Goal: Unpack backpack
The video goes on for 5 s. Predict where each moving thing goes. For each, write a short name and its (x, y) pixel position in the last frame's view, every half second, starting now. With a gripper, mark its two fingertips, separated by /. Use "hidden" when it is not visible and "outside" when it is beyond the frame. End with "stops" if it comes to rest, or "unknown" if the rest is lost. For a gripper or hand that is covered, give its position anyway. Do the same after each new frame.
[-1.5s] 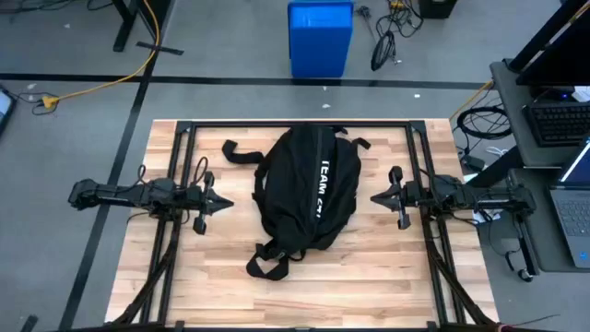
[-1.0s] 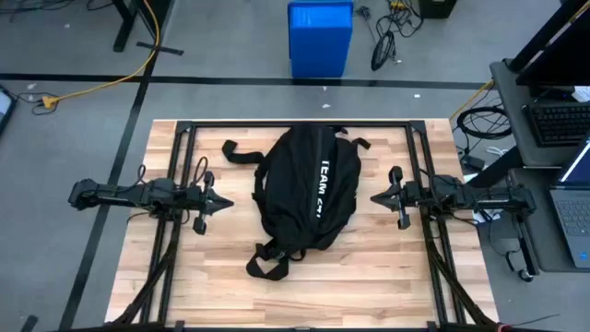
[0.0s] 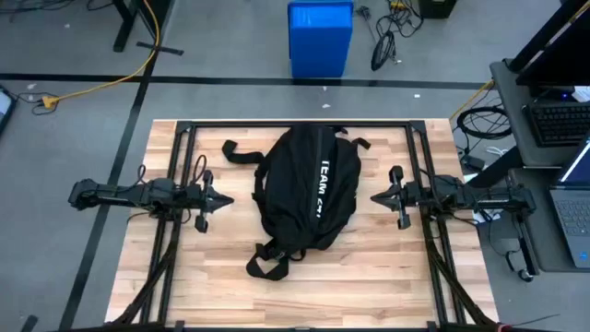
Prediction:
left gripper: (234, 199)/(234, 201) (234, 199)/(234, 201) (235, 198)/(235, 200) (235, 197)/(235, 200) (213, 195)/(213, 198) (193, 189)/(193, 191) (199, 175)/(199, 178) (257, 191)/(257, 194) (283, 220)/(282, 223) (294, 236)/(293, 240) (293, 239)/(291, 245)
right gripper: (371, 197)/(371, 199) (391, 165)/(391, 168) (412, 133)/(412, 136) (432, 101)/(432, 104) (376, 133)/(376, 136) (329, 164)/(329, 167) (325, 186)/(325, 189) (326, 190)/(326, 193) (327, 193)/(327, 196) (326, 201)/(326, 204) (327, 218)/(328, 220)

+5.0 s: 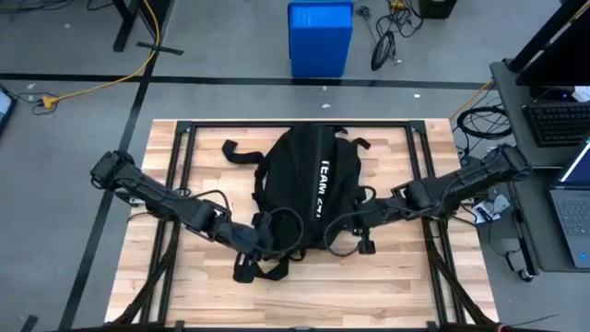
left gripper: (293, 239)/(291, 245) (291, 230)/(294, 238) (288, 220)/(295, 231) (283, 215)/(293, 226) (277, 220)/(289, 231) (275, 227)/(286, 238) (276, 230)/(287, 241) (276, 232)/(287, 243) (277, 235)/(287, 246) (281, 238)/(287, 243) (282, 238)/(286, 242)
right gripper: (327, 218)/(328, 220) (314, 229)/(315, 231) (302, 238)/(303, 241) (296, 241)/(297, 243) stops

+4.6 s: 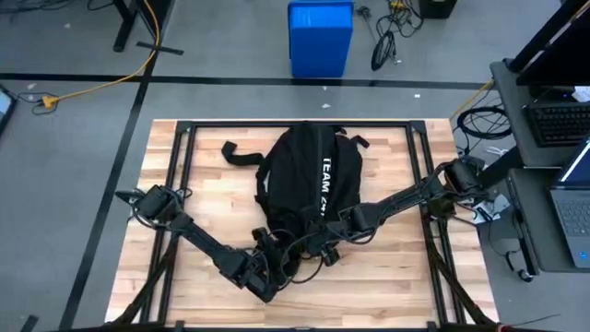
right gripper: (295, 237)/(296, 240) (294, 237)/(295, 241) (293, 238)/(294, 241) (292, 252)/(293, 256) (287, 263)/(287, 268) (286, 256)/(286, 262) (286, 249)/(285, 257) (286, 248)/(285, 256) (287, 251)/(286, 259) (289, 257)/(287, 264) (291, 264)/(287, 272)

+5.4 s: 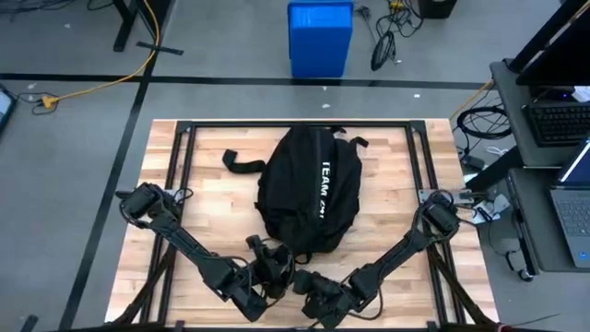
left gripper: (280, 247)/(283, 250) (280, 247)/(283, 250) (280, 247)/(283, 250) (280, 247)/(283, 250) (280, 247)/(283, 250) (280, 247)/(283, 250) (280, 247)/(283, 250) (280, 247)/(283, 250) (280, 249)/(283, 251) (279, 254)/(282, 257) (276, 261)/(278, 264)
right gripper: (292, 270)/(287, 279) (294, 267)/(287, 278) (291, 263)/(284, 273) (289, 261)/(282, 270) (289, 260)/(283, 267) (288, 261)/(283, 266) (287, 262)/(284, 265) (287, 262)/(284, 265) (287, 263)/(285, 266) (290, 264)/(288, 267) (299, 248)/(297, 250)

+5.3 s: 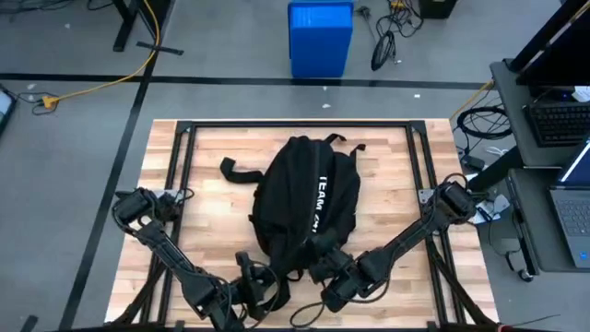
black backpack: (303, 207) (303, 208) (303, 212) (302, 218) (302, 228) (303, 232) (304, 233) (305, 233) (307, 234) stops
left gripper: (274, 266)/(276, 268) (273, 266)/(275, 268) (270, 270)/(272, 273) (266, 278)/(268, 281) (259, 288)/(261, 290) (254, 290)/(255, 293) stops
right gripper: (306, 236)/(304, 238) (315, 223)/(313, 224) (323, 205)/(320, 205) (328, 187)/(325, 187) (331, 182)/(328, 182) (336, 178)/(333, 178) (343, 178)/(341, 179) (349, 179)/(346, 180) (353, 180)/(350, 181) (358, 184)/(355, 184) (369, 186)/(359, 186)

